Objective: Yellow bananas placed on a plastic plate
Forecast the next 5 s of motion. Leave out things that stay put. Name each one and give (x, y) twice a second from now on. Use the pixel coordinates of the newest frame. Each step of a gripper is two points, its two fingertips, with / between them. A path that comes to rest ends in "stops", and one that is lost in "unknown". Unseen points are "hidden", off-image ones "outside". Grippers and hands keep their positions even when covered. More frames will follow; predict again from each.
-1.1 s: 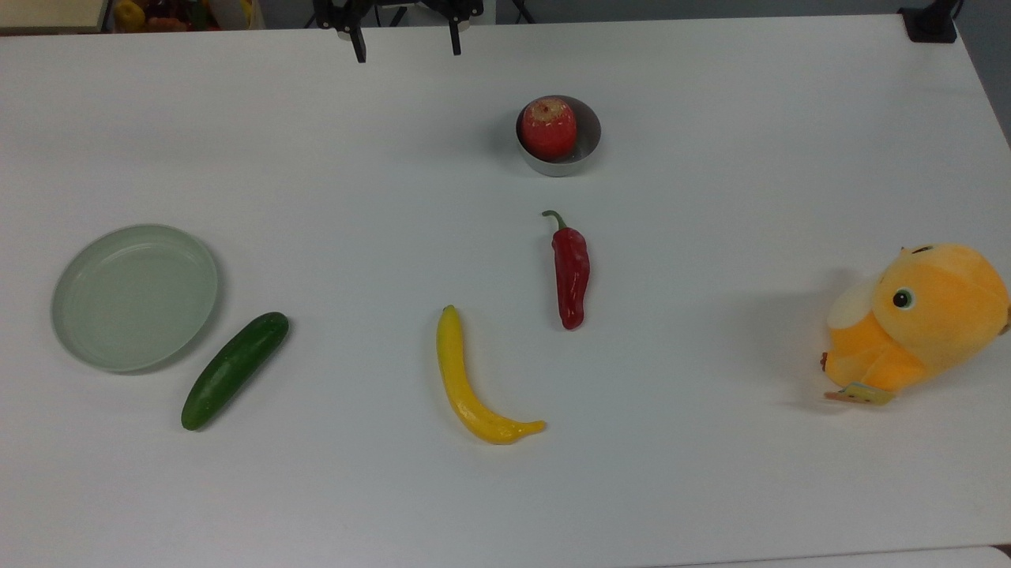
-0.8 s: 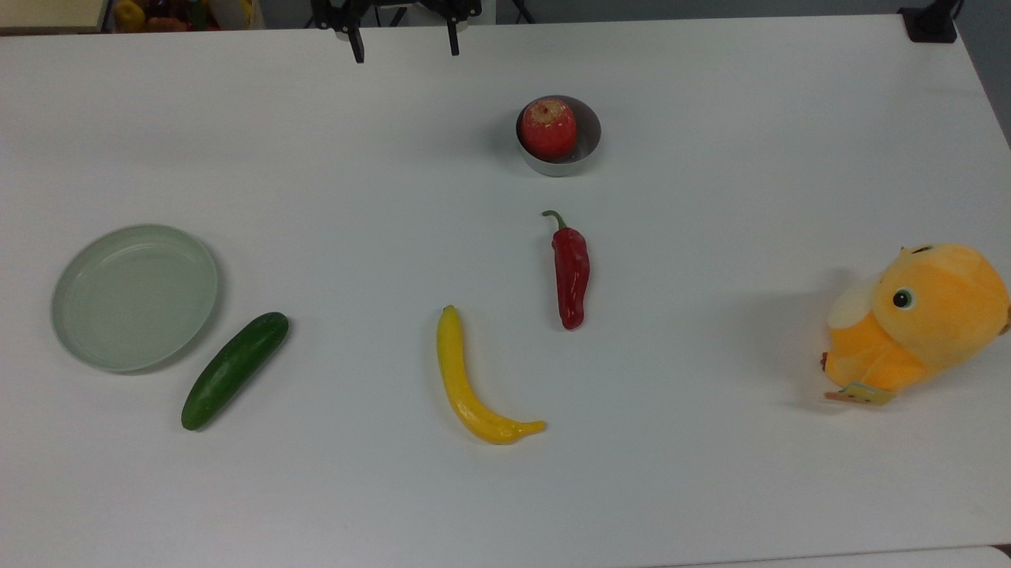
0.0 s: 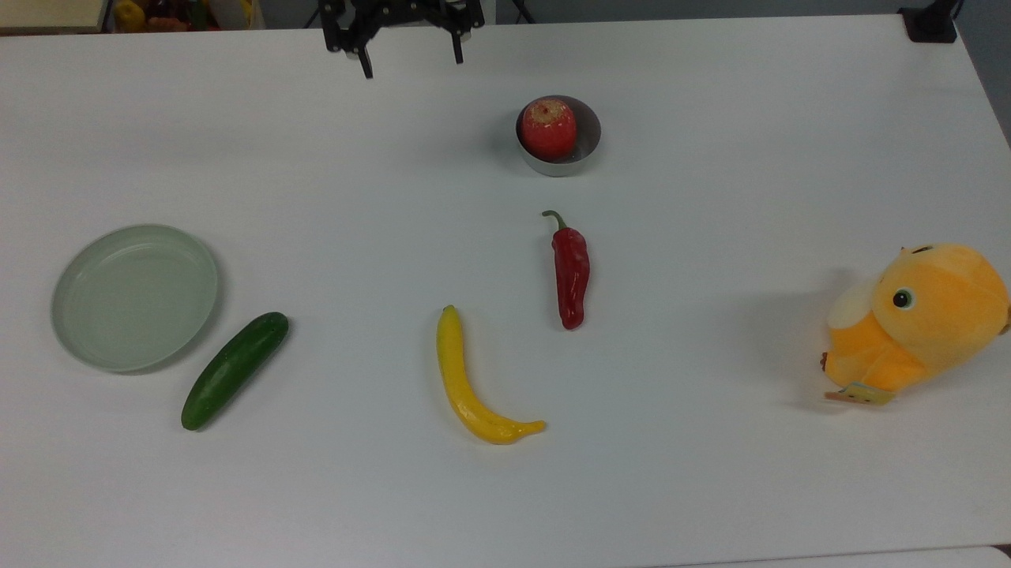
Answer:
yellow banana: (472, 396) (472, 396) (472, 396) (472, 396) (472, 396) (470, 397) (466, 398) (430, 387) (308, 357) (163, 322) (121, 302)
gripper: (372, 74)/(454, 61) (371, 143)/(451, 129) (379, 247)/(461, 238) (408, 323)/(485, 318) (413, 358)/(486, 356) (427, 367)/(470, 366) (436, 369)/(460, 368) (412, 363)/(438, 363) (283, 317)/(311, 322) (140, 274)/(164, 284) (113, 256)/(135, 267)

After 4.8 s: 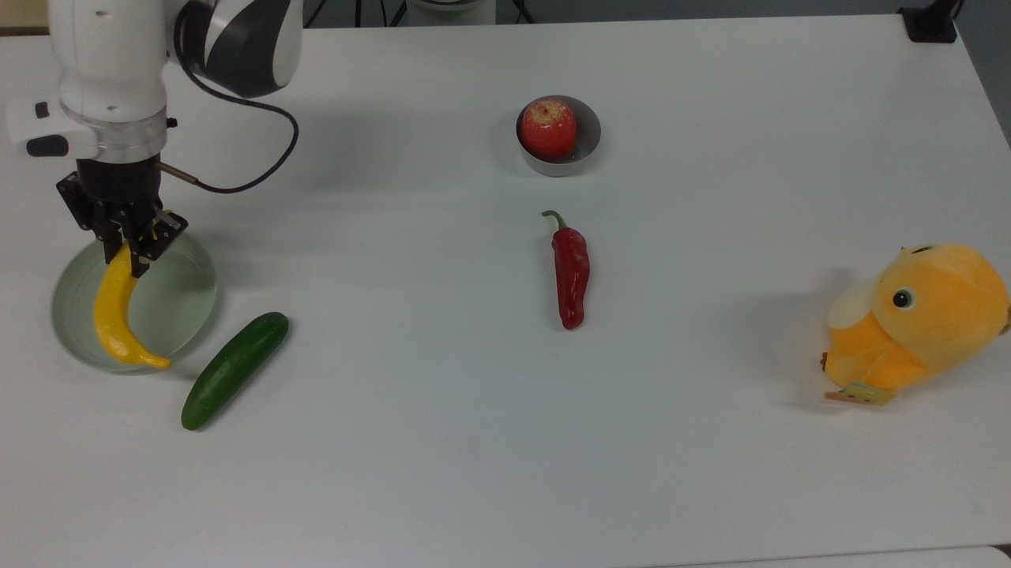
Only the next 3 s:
gripper: (116, 261)/(139, 271) (119, 258)/(140, 267) (97, 245)/(139, 265) (63, 198)/(132, 232) (139, 89)/(211, 118) (302, 17)/(381, 35) (369, 29)/(455, 33)

